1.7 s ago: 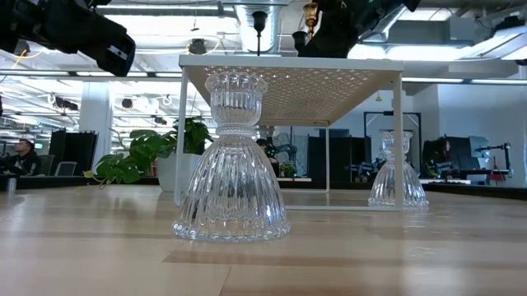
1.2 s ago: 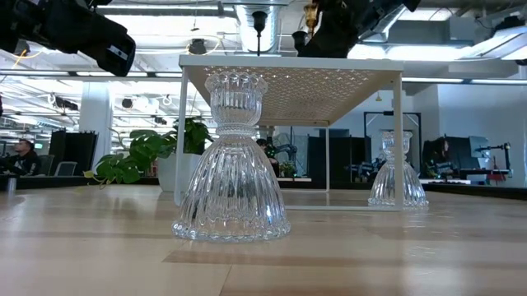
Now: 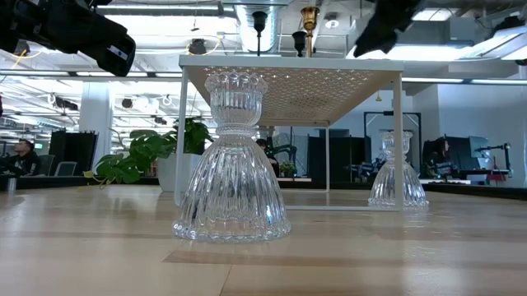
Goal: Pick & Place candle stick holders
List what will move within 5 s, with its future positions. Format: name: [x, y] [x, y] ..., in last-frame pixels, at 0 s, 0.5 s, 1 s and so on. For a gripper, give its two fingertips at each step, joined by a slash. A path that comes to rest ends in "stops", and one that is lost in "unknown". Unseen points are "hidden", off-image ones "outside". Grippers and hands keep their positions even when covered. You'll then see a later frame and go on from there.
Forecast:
robot's left gripper: [124, 27]/[123, 26] [124, 27]/[123, 26] [125, 26]/[124, 26] outside outside outside outside outside outside outside outside
robot's right gripper: [358, 47]/[354, 55] [372, 67]/[372, 67] [375, 84]/[375, 84] [372, 78]/[372, 79] stops

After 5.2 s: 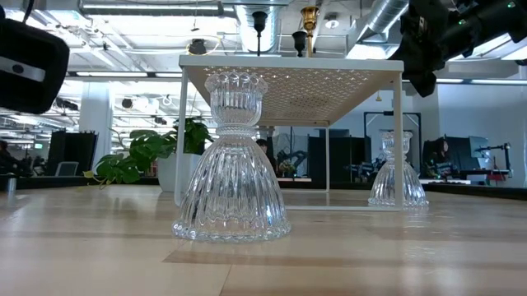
gold metal candlestick: hidden hidden hidden hidden hidden [111, 18] [226, 16] [257, 31] [263, 38] stops
robot's left gripper: outside outside outside outside outside outside [237, 17]/[237, 16] [270, 58]/[270, 57] [272, 69]/[272, 68] [269, 70]/[269, 70] [267, 75]/[268, 73]
robot's right gripper: [372, 77]/[372, 77] [373, 77]/[373, 77] [373, 79]/[373, 79] [373, 79]/[373, 79] [377, 85]/[377, 85] [382, 94]/[382, 94] [391, 108]/[391, 108] stops

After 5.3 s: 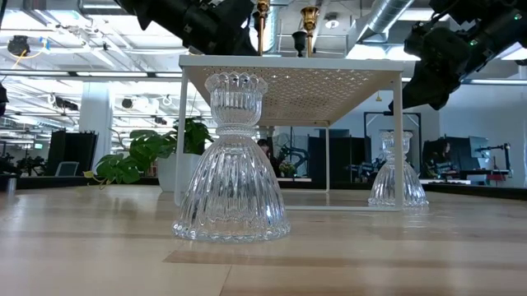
robot's left gripper: [267, 75]/[269, 71] [262, 70]/[267, 61] [220, 33]/[219, 19] [198, 39]/[197, 38] [191, 37]/[191, 37] [183, 30]/[183, 30] [185, 25]/[185, 25] [186, 21]/[186, 21] stops
robot's right gripper: [390, 108]/[390, 108] [391, 110]/[391, 110] [397, 115]/[397, 115] [401, 117]/[401, 117] [440, 109]/[440, 109] [440, 121]/[440, 121] [458, 96]/[458, 96] [465, 115]/[465, 115] [440, 153]/[440, 153] [426, 155]/[426, 155] [420, 159]/[405, 163]

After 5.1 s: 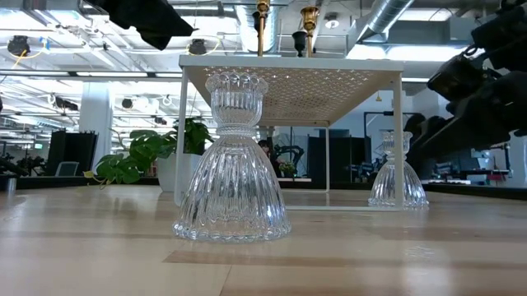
ribbed glass candle holder: [398, 171] [398, 171] [398, 171] [403, 170] [419, 155] [406, 116] [384, 71] [362, 27] [347, 30] [331, 32] [323, 35]
robot's right gripper: [418, 153]/[400, 159] [398, 158]/[385, 162] [387, 155]/[378, 160] [390, 160]/[384, 163] [407, 146]/[401, 150] [418, 86]/[412, 93] [397, 22]/[391, 32] [351, 12]/[347, 22] [317, 19]/[315, 28] [315, 17]/[313, 27] [312, 23]/[311, 33]

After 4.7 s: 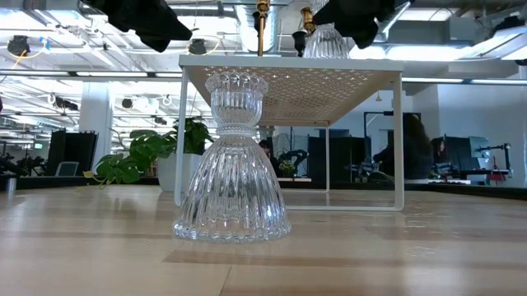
ribbed glass candle holder: [325, 33] [321, 37] [316, 41] [321, 42] [324, 42] [326, 43] stops
robot's left gripper: [186, 25]/[186, 24] [185, 26]/[185, 26] [183, 31]/[182, 30] [183, 31]/[182, 30] [183, 30]/[182, 30] [183, 30]/[182, 30] [183, 30]/[182, 30] [183, 29]/[183, 29] [170, 7]/[170, 7] outside outside
robot's right gripper: [316, 24]/[315, 33] [304, 32]/[303, 42] [308, 38]/[307, 47] [310, 41]/[310, 50] [319, 25]/[317, 41] outside [359, 9]/[356, 14] [381, 32]/[380, 32] [404, 47]/[403, 47] stops

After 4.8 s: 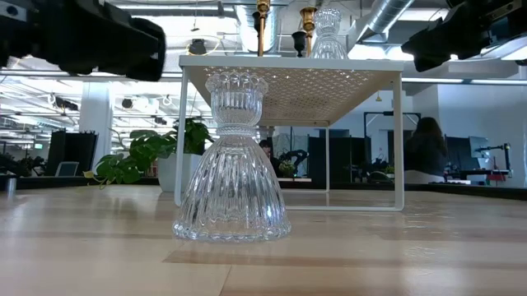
ribbed glass candle holder: [233, 161] [233, 161] [233, 161] [233, 161] [233, 161] [233, 161] [233, 161] [235, 161] [237, 161] [240, 160] [181, 148]
robot's left gripper: outside outside outside [137, 73]/[137, 73] outside outside [203, 57]/outside [240, 88]/[243, 10] [251, 95]/[257, 24] [251, 85]/[255, 39] [198, 35]/outside
robot's right gripper: [404, 50]/[404, 50] [407, 60]/[407, 60] [411, 68]/[411, 68] [411, 69]/[411, 69] [414, 76]/[414, 76] [414, 76]/[414, 76] [414, 76]/[414, 76] [416, 79]/[416, 79] [418, 83]/[418, 83] stops

